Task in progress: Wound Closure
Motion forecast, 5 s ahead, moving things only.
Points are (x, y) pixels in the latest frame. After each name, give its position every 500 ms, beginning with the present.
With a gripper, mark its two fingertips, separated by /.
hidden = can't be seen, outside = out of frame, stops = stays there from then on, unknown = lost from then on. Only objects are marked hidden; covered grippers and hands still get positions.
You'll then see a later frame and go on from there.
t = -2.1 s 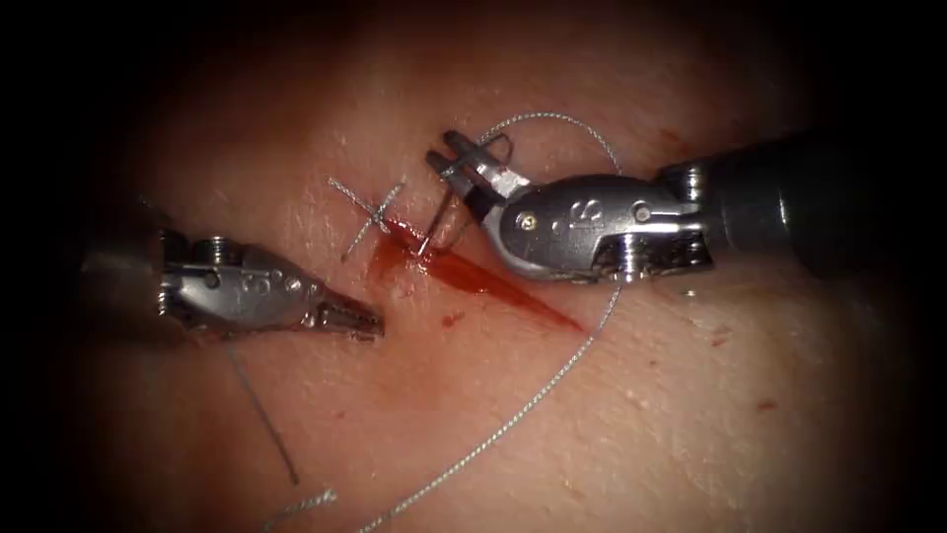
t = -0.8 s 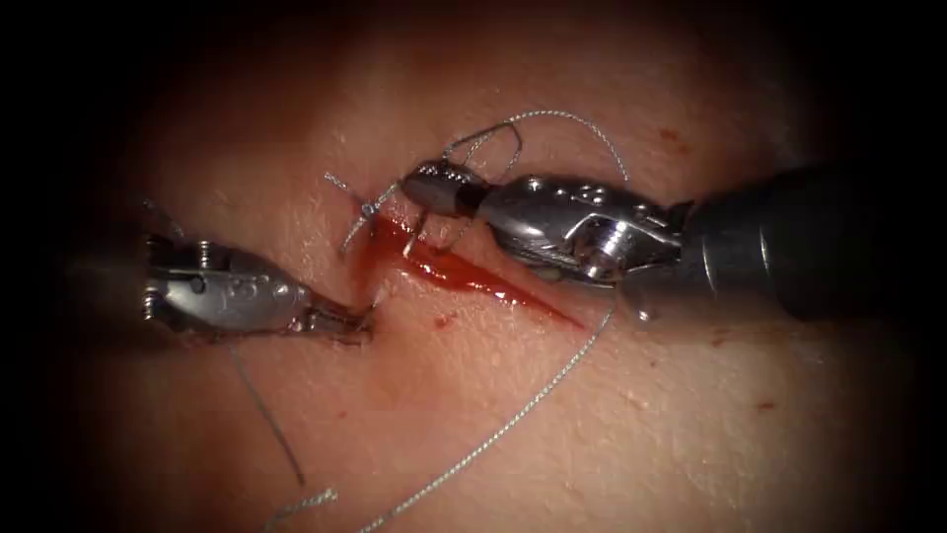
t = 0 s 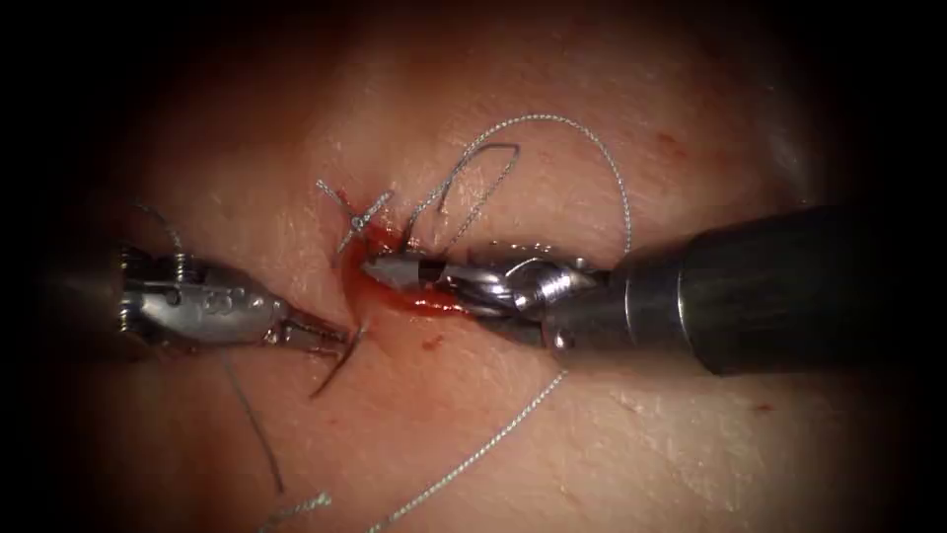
curved suture needle: (373, 301) (398, 278) (399, 271) (400, 267) (402, 269) (365, 357) (310, 351) (270, 201) (246, 130) (217, 141) (198, 198)
braided suture thread: (459, 346) (456, 343) (488, 341) (497, 343) (497, 343) (490, 351) (484, 355) (463, 332) (442, 319) (436, 319) (407, 345)
left gripper: (351, 336)/(345, 352) (351, 333)/(345, 349) (356, 310)/(342, 383) (379, 281)/(368, 361) (387, 301)/(383, 340) (368, 394)/(354, 424) (313, 385)/(294, 411) (284, 225)/(266, 262) (241, 145)/(225, 190) (212, 148)/(198, 193) (199, 217)/(186, 261)
right gripper: (370, 261)/(364, 269) (425, 228)/(395, 281) (483, 244)/(456, 305) (499, 263)/(475, 326) (498, 274)/(474, 338) (500, 287)/(472, 355) (502, 297)/(477, 375) (490, 265)/(454, 360) (432, 235)/(390, 323) (382, 259)/(363, 298) outside

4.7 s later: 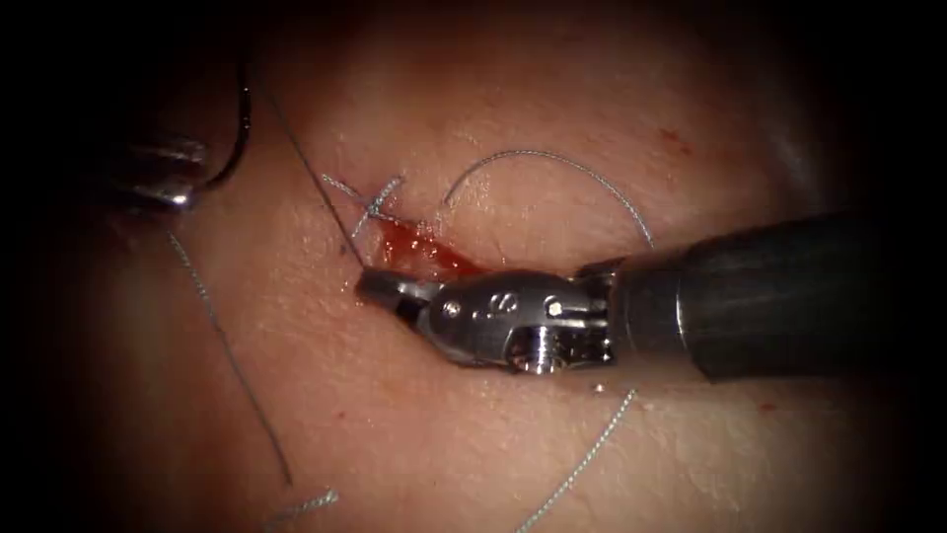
curved suture needle: (204, 151) (194, 229) (182, 249) (168, 229) (175, 238) (186, 255) (174, 254) (161, 253) (151, 251) stops
braided suture thread: (435, 320) (389, 362) (370, 349) (370, 300) (398, 307) (432, 329) (407, 327) (381, 324) (360, 321) (369, 327) (393, 357)
left gripper: (203, 154)/(189, 200) (196, 259)/(184, 301) (184, 285)/(173, 327) (166, 258)/(157, 301) (175, 272)/(166, 315) (191, 296)/(180, 339) (173, 289)/(163, 333) (155, 282)/(146, 327) (141, 277)/(133, 322) stops
right gripper: (364, 274)/(357, 289) outside outside (405, 269)/(370, 361) outside outside outside outside (408, 249)/(383, 316) (386, 280)/(379, 296) outside

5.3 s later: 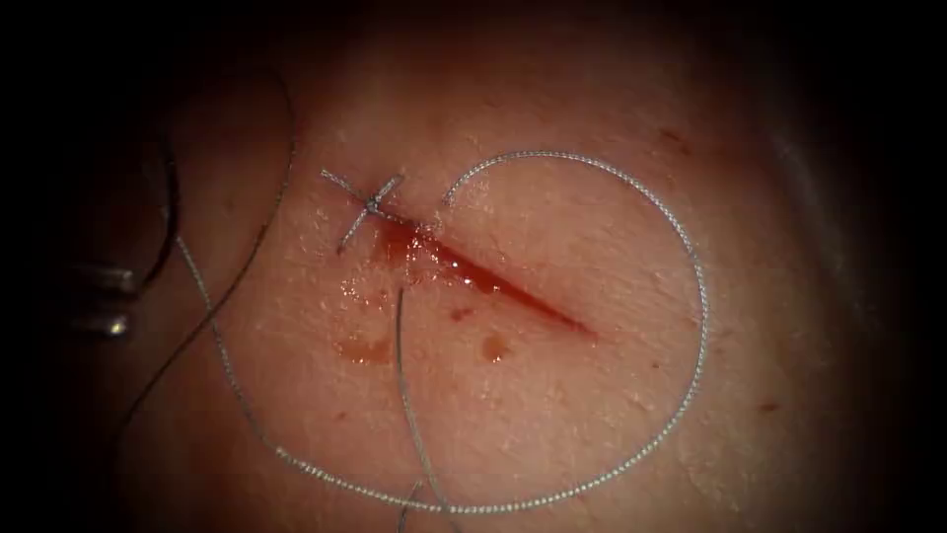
braided suture thread: (405, 376) (395, 368) (401, 368) (405, 368) (398, 363) (392, 359) (391, 351) (367, 333) (347, 331) (352, 333) (368, 334)
left gripper: (135, 278)/(127, 326) (134, 277)/(126, 324) (96, 260)/(89, 305) (80, 266)/(73, 311) (94, 294)/(85, 341) (108, 322)/(98, 370) (113, 328)/(103, 376) (117, 329)/(107, 377) (118, 329)/(109, 378) (116, 324)/(107, 374) (115, 322)/(105, 371)
right gripper: outside (468, 302)/(434, 397) (530, 378)/(497, 475) (535, 400)/(507, 495) (475, 350)/(451, 442) (415, 300)/(396, 390) (407, 315)/(399, 347) outside outside outside (498, 301)/(474, 384)

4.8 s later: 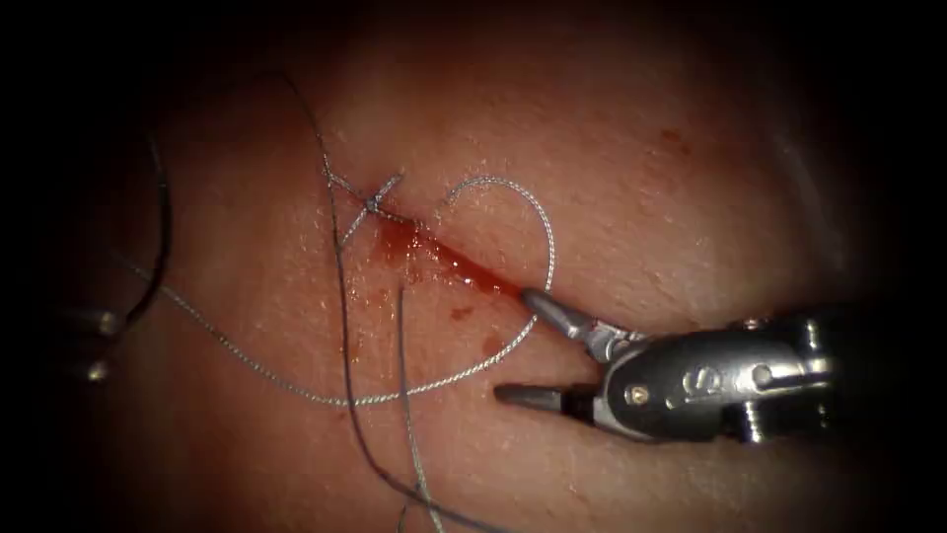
curved suture needle: (147, 259) (144, 260) (141, 262) (136, 264) (131, 265) stops
braided suture thread: (365, 335) (372, 332) (378, 329) (376, 323) (372, 315) (372, 311) (370, 311) (372, 313) (373, 311) (373, 307) (373, 303)
left gripper: (117, 321)/(107, 370) (112, 323)/(102, 371) (107, 324)/(98, 373) (101, 325)/(91, 374) (93, 325)/(83, 374) (92, 331)/(82, 379) (92, 338)/(82, 385) stops
right gripper: (524, 295)/(496, 392) (459, 310)/(441, 371) (395, 326)/(385, 351) (420, 394)/(410, 409) (467, 476)/(454, 486) (508, 430)/(489, 495) (443, 299)/(419, 386) (381, 287)/(371, 318) (361, 330)/(356, 348) (350, 381)/(345, 400) (340, 432)/(335, 452)

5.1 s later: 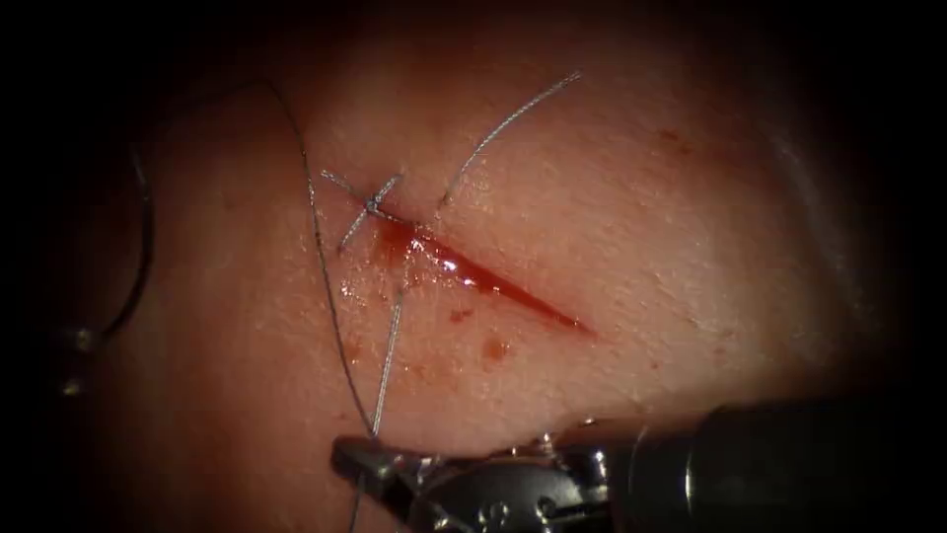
curved suture needle: (130, 269) (320, 266) (511, 262) (718, 237) (768, 172) (809, 210) stops
braided suture thread: (373, 302) (414, 312) (455, 321) (496, 326) (488, 308) (488, 306) (488, 296) (488, 290) (488, 290) (483, 290) (478, 290)
left gripper: (90, 341)/(80, 388) (312, 345)/(304, 389) (534, 350)/(528, 390) (771, 336)/(767, 367) (852, 227)/(848, 285) (718, 127)/(713, 301) (462, 276)/(392, 441) (325, 419)/(244, 529) (367, 496)/(315, 531) (362, 511)/(334, 531) (350, 485)/(338, 508)
right gripper: (337, 443)/(333, 462) outside outside outside outside outside outside (689, 201)/(630, 322) (625, 236)/(570, 357) (595, 259)/(541, 376) (516, 268)/(473, 382)

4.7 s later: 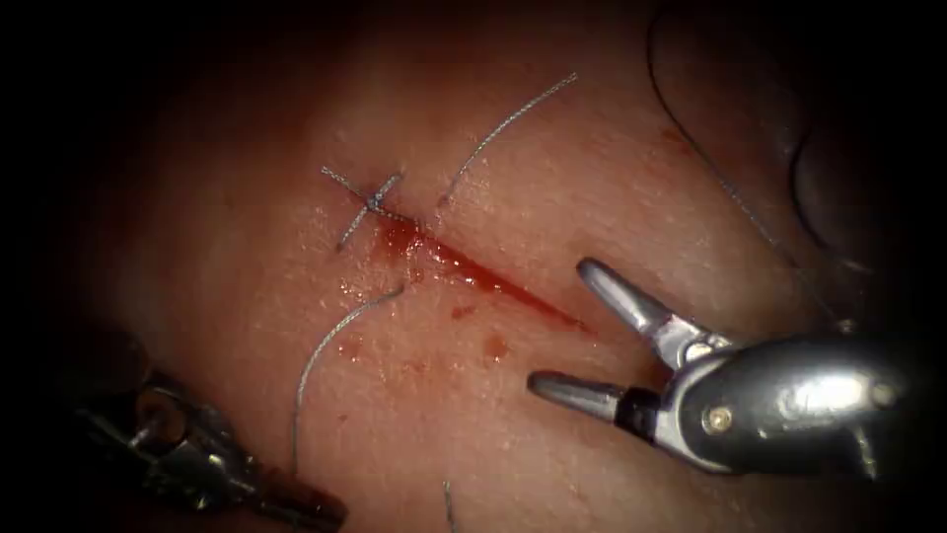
braided suture thread: (479, 290) (477, 290) (474, 289) (473, 289) (473, 289) (475, 284) (477, 279) (479, 274) (472, 262) (468, 258) (465, 258)
left gripper: (348, 509)/(334, 531) (352, 468)/(340, 492) (356, 427)/(345, 451) (356, 418)/(345, 440) (354, 416)/(344, 439) (350, 398)/(332, 451) (347, 376)/(318, 467) (343, 354)/(305, 482) (352, 355)/(318, 481) (344, 372)/(321, 488) (336, 400)/(318, 485)
right gripper: (582, 265)/(528, 382) (472, 270)/(437, 383) (362, 276)/(345, 383) (296, 295)/(290, 378) (263, 326)/(263, 355) (274, 299)/(275, 317) (297, 259)/(297, 275) (320, 218)/(320, 233) (308, 170)/(308, 184) (298, 156)/(298, 170) (304, 159)/(304, 174)

